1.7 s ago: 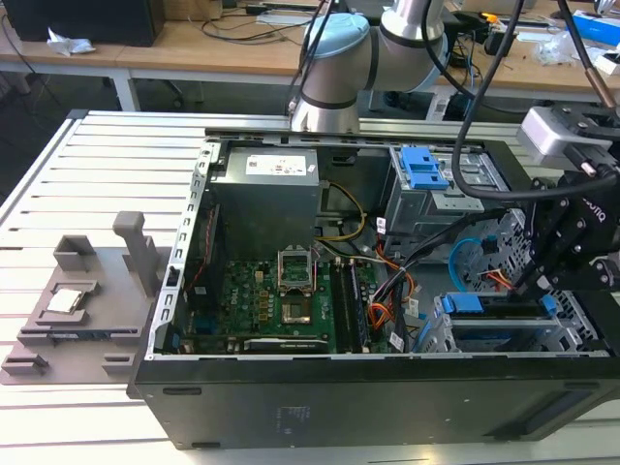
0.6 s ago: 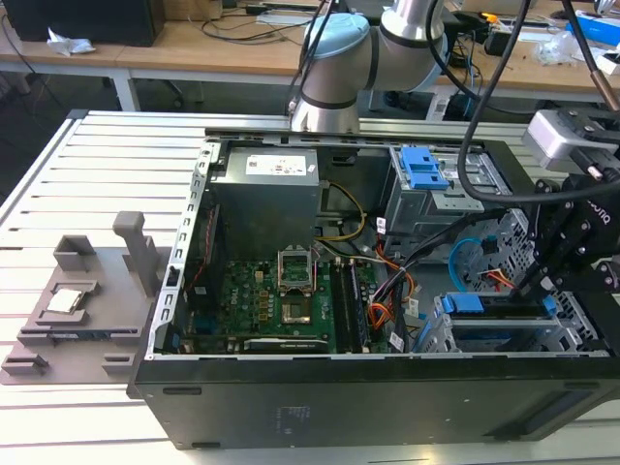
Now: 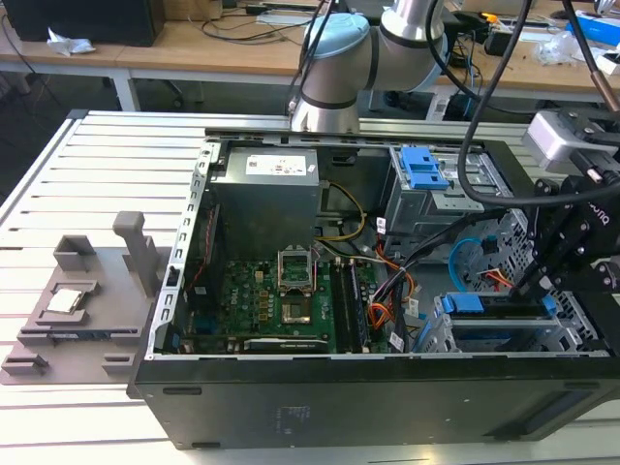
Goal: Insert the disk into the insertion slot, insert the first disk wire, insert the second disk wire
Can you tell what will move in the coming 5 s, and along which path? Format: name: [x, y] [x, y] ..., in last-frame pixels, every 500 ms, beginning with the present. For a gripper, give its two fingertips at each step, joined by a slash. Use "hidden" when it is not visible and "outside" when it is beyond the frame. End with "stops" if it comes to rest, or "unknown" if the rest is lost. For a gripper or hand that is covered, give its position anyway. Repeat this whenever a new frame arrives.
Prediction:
gripper: [527, 285]/[529, 290] [527, 288]/[530, 293] [526, 290]/[528, 295] [525, 291]/[527, 296] [524, 287]/[530, 299] [533, 276]/[539, 288] [540, 267]/[547, 279] [548, 257]/[555, 269] [558, 244]/[566, 256] [563, 236]/[570, 249] [566, 242]/[567, 242]

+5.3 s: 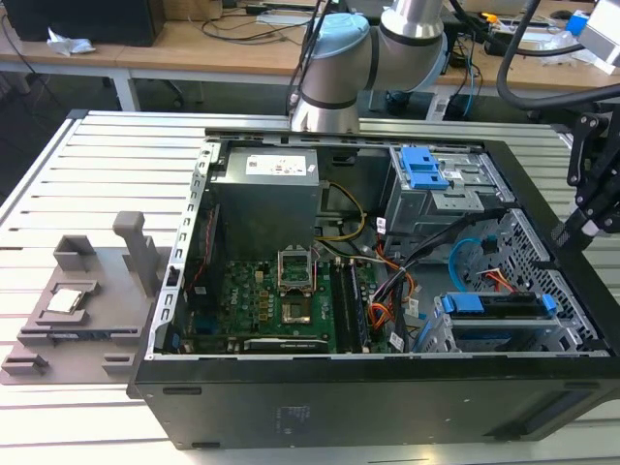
gripper: [566, 242]/[567, 242] [566, 242]/[567, 242] [566, 242]/[567, 242] [563, 236]/[570, 248] [552, 226]/[566, 248] [535, 223]/[548, 245] [520, 223]/[532, 245] [510, 223]/[523, 245] [508, 225]/[524, 247] [498, 226]/[514, 247] [488, 224]/[503, 244]

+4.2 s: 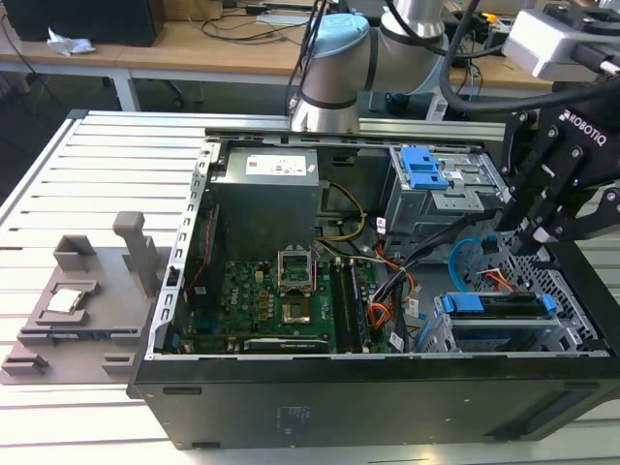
blue SATA data cable: [464, 255] [464, 255] [464, 255] [464, 255] [464, 254] [464, 255] [466, 259] [468, 262] [470, 266] [472, 270] [474, 273]
gripper: [504, 227]/[521, 249] [495, 225]/[510, 246] [483, 225]/[498, 245] [480, 230]/[495, 249] [482, 233]/[493, 247] [486, 238]/[489, 242] [486, 239]/[489, 243] [492, 250]/[495, 255] [499, 265]/[502, 270] [504, 276]/[508, 281] [504, 276]/[507, 281]

